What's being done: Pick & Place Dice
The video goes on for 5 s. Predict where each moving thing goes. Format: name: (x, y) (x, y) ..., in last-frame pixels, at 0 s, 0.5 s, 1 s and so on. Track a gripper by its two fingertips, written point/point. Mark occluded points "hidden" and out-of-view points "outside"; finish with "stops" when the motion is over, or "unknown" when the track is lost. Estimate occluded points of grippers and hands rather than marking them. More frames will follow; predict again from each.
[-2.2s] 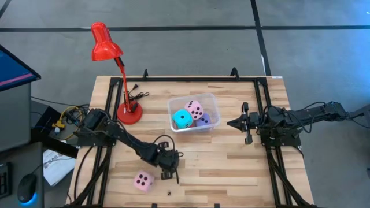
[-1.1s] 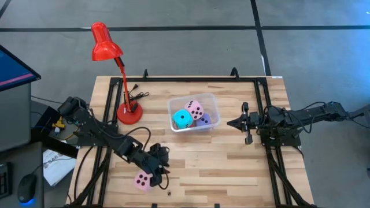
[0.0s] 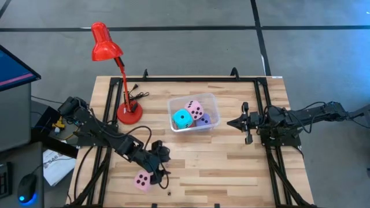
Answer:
robot's left gripper: (171, 160)/(171, 173) (170, 159)/(170, 171) (178, 161)/(178, 174) (187, 164)/(186, 177) (183, 165)/(183, 177) (173, 159)/(174, 171) (173, 159)/(174, 171) (172, 159)/(174, 170) (168, 158)/(170, 169) stops

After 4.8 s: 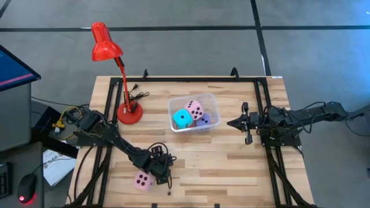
robot's left gripper: (166, 160)/(168, 171) (166, 161)/(168, 170) (167, 163)/(168, 169) (168, 165)/(168, 168) (168, 165)/(168, 167) (168, 165)/(168, 167) (171, 160)/(172, 162) (183, 135)/(184, 137) (186, 108)/(187, 109) (182, 101)/(185, 104) (180, 102)/(184, 107)

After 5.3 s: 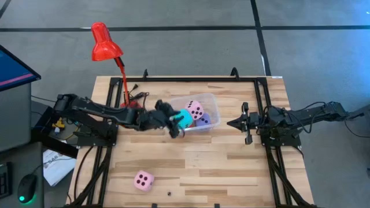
robot's left gripper: (182, 112)/(184, 116) (178, 145)/(178, 148) (178, 148)/(178, 151) (180, 149)/(181, 151) (182, 149)/(182, 151) (182, 149)/(182, 151) (184, 148)/(184, 150) (185, 146)/(185, 148) (185, 160)/(185, 162) (184, 161)/(184, 164) (185, 163)/(185, 163)

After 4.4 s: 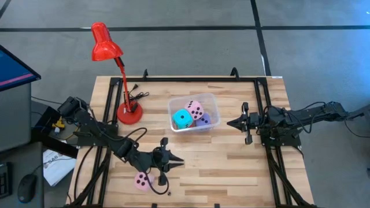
robot's left gripper: (184, 161)/(184, 164) (183, 162)/(183, 162) (189, 167)/(189, 167) (185, 170)/(185, 170) (180, 176)/(180, 176) (179, 187)/(179, 187) (181, 190)/(181, 190) (173, 193)/(173, 193) (169, 187)/(169, 193) (170, 188)/(170, 199) (169, 189)/(170, 199)

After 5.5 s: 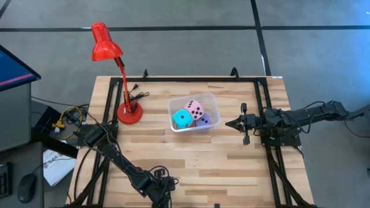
robot's left gripper: (168, 189)/(169, 196) (168, 189)/(168, 194) (168, 190)/(168, 192) (169, 189)/(169, 191) (169, 189)/(169, 191) (180, 168)/(181, 171) (194, 140)/(195, 142) (200, 116)/(201, 118) (200, 109)/(201, 111) (201, 111)/(202, 113) (200, 116)/(200, 119)
robot's right gripper: (226, 124)/(226, 124) (226, 124)/(226, 124) (226, 124)/(226, 124) (226, 124)/(226, 124) (226, 124)/(226, 124) (226, 123)/(226, 123) (226, 122)/(226, 122) (226, 114)/(226, 114) (217, 109)/(217, 109) (212, 108)/(212, 108) (211, 111)/(211, 111)

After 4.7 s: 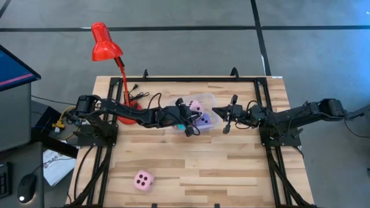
robot's left gripper: (200, 113)/(200, 115) (201, 116)/(201, 118) (202, 119)/(202, 121) (201, 117)/(202, 121) (196, 119)/(197, 120) (176, 134)/(176, 134) (168, 147)/(168, 147) (158, 167)/(158, 167) (146, 184)/(146, 184) (137, 206)/(137, 206) (132, 197)/(132, 197)
robot's right gripper: (212, 108)/(212, 108) (211, 111)/(211, 111) (200, 112)/(200, 112) (198, 115)/(198, 115) (206, 113)/(206, 113) (214, 120)/(214, 120) (216, 123)/(216, 123) (216, 119)/(216, 119) stops

